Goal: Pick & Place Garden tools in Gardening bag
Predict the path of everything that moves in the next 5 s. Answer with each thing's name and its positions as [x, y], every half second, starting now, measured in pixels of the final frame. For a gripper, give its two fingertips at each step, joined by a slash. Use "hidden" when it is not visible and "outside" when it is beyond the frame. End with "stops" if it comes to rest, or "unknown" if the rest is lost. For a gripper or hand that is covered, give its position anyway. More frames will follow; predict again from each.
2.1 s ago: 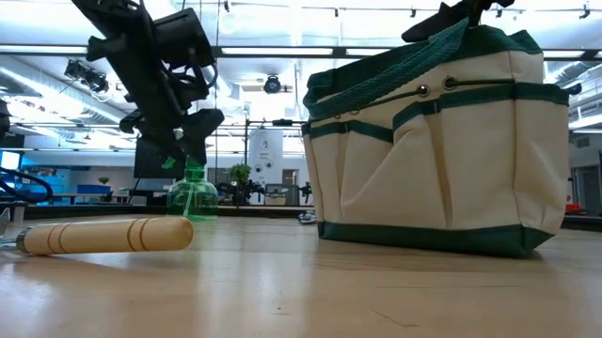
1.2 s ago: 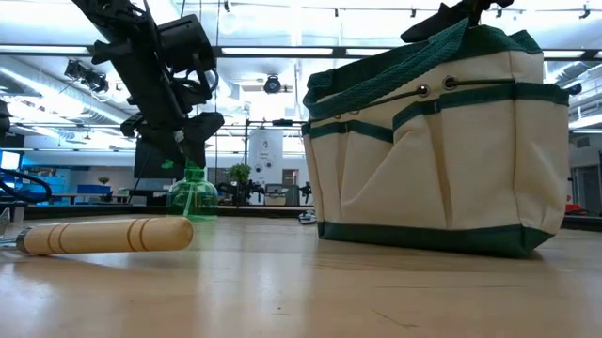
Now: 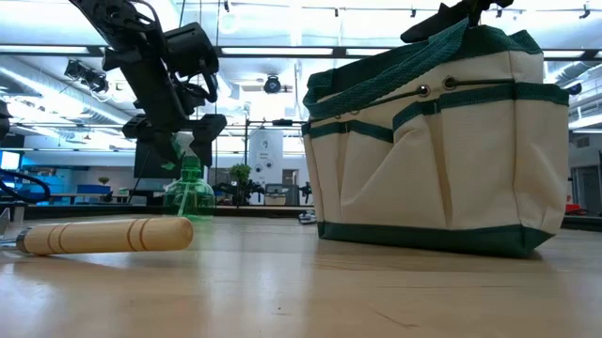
green spray bottle: [189, 180] [188, 180] [187, 180] [186, 181] [185, 181] [192, 173] [212, 132] [248, 42] [315, 4] [349, 13] [373, 25]
robot's left gripper: [179, 164]/[211, 166] [182, 181]/[213, 188] [182, 179]/[212, 186] [185, 180]/[208, 185] [191, 180]/[205, 183] [201, 178]/[213, 180] [223, 136]/[233, 130] [263, 29]/[267, 8] outside outside [391, 7]/outside
robot's right gripper: outside/[404, 35] outside/[403, 34] outside/[403, 34] outside/[403, 34] outside/[403, 34] outside/[403, 34] outside/[403, 35] outside/[400, 44] [394, 8]/[396, 50] [415, 6]/[415, 45] [417, 4]/[417, 44]

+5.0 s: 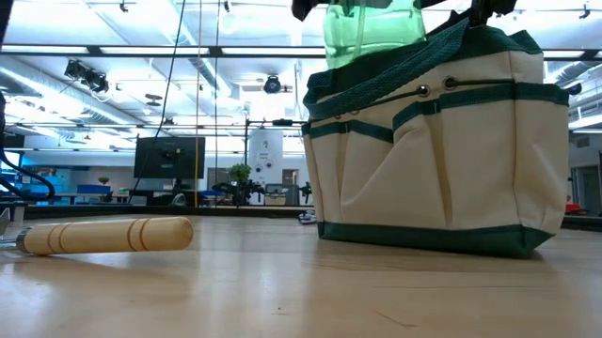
green spray bottle: [373, 23] [373, 40] [370, 62] [370, 65] [370, 66] [371, 67] [371, 68] [371, 68] [369, 69] [366, 76] hidden
robot's left gripper: [392, 4]/outside [393, 29]/[405, 12] [392, 47]/[406, 30] [390, 50]/[409, 26] [384, 39]/[408, 7] [362, 45]/[381, 17] [330, 25]/[346, 1] [324, 30]/[341, 9] [319, 34]/[335, 16] stops
robot's right gripper: [417, 4]/[417, 44] [416, 4]/[417, 43] [417, 4]/[417, 44] [417, 4]/[417, 43] [417, 4]/[417, 43] [417, 4]/[417, 43] outside outside outside outside outside

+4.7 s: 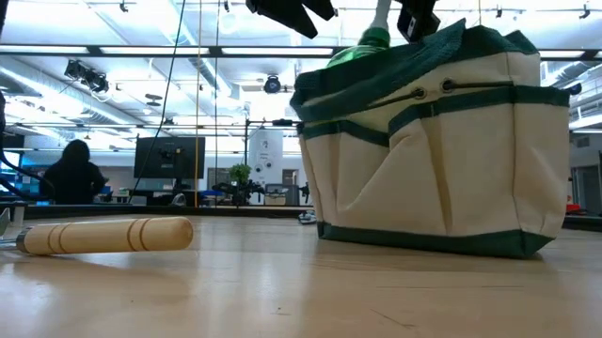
beige and green gardening bag: [435, 146] [434, 145] [434, 145] [434, 145] [431, 144] [423, 143] [417, 141] [414, 141] [413, 141] [413, 141] [407, 142]
robot's left gripper: [317, 36]/[333, 18] [318, 36]/[334, 18] [335, 21]/outside [359, 32]/outside [368, 68]/[383, 25] [370, 75]/[384, 30] [369, 71]/[381, 19] [370, 68]/[380, 12] [371, 66]/[382, 10] [371, 65]/[382, 8] [364, 68]/[373, 10]
robot's right gripper: outside outside [405, 7]/[404, 37] [428, 23]/[429, 47] [430, 63]/[435, 80] [406, 55]/[410, 76] [399, 41]/[402, 65] [406, 81]/[414, 97] [383, 123]/[393, 132] [362, 128]/[371, 139] [348, 98]/[352, 117]

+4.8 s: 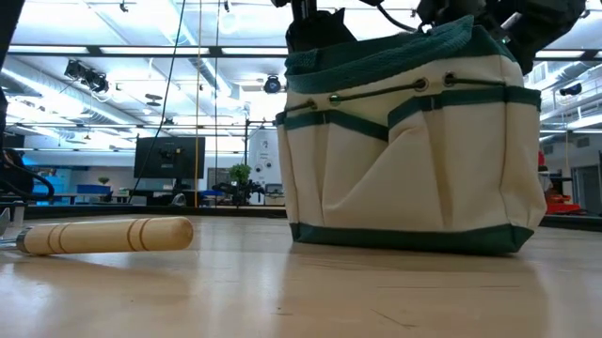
beige and green gardening bag: [412, 141] [398, 143] [385, 145] [385, 145] [395, 145] [463, 147] stops
robot's left gripper: [370, 65]/[380, 4] [355, 72]/[362, 19] [335, 84]/[340, 41] [347, 17]/outside [285, 39]/[292, 28] stops
robot's right gripper: [356, 122]/[363, 137] [343, 70]/[344, 93] [352, 22]/[345, 53] [359, 32]/[354, 62] [494, 51]/[486, 90] outside outside outside outside outside outside

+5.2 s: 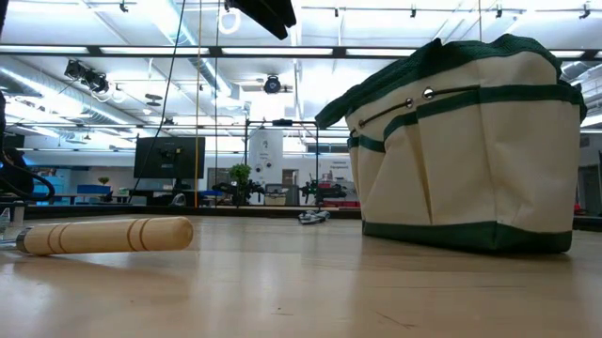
wooden-handled hand rake: hidden hidden hidden hidden hidden hidden hidden hidden [531, 49] [505, 36] [483, 21]
robot's left gripper: [287, 38]/[295, 27] [287, 38]/[295, 27] [287, 38]/[295, 27] [291, 36]/[300, 24] [331, 1]/outside outside outside outside outside outside outside
robot's right gripper: outside outside outside outside outside outside outside [550, 35]/[548, 40] [527, 45]/[526, 51] [518, 39]/[516, 47] [484, 19]/[484, 27]

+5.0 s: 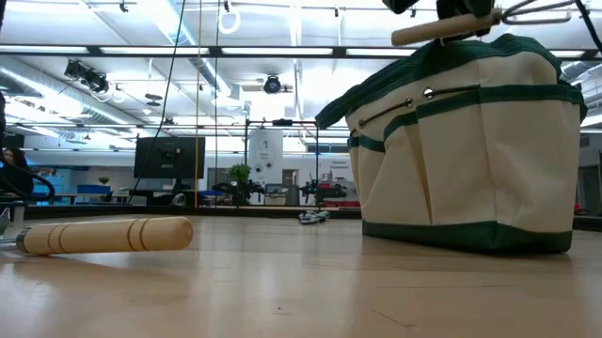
wooden-handled hand rake: [483, 21] [480, 34] [478, 44] hidden hidden hidden hidden hidden hidden hidden hidden
robot's right gripper: [484, 19]/[484, 27] [495, 34]/[496, 43] [470, 41]/[473, 53] [450, 44]/[457, 66] [459, 57]/[461, 72] [446, 39]/[447, 49] [445, 35]/[446, 46] [432, 38]/[434, 47] [419, 40]/[421, 49] [407, 37]/[409, 46] [415, 15]/[415, 27]

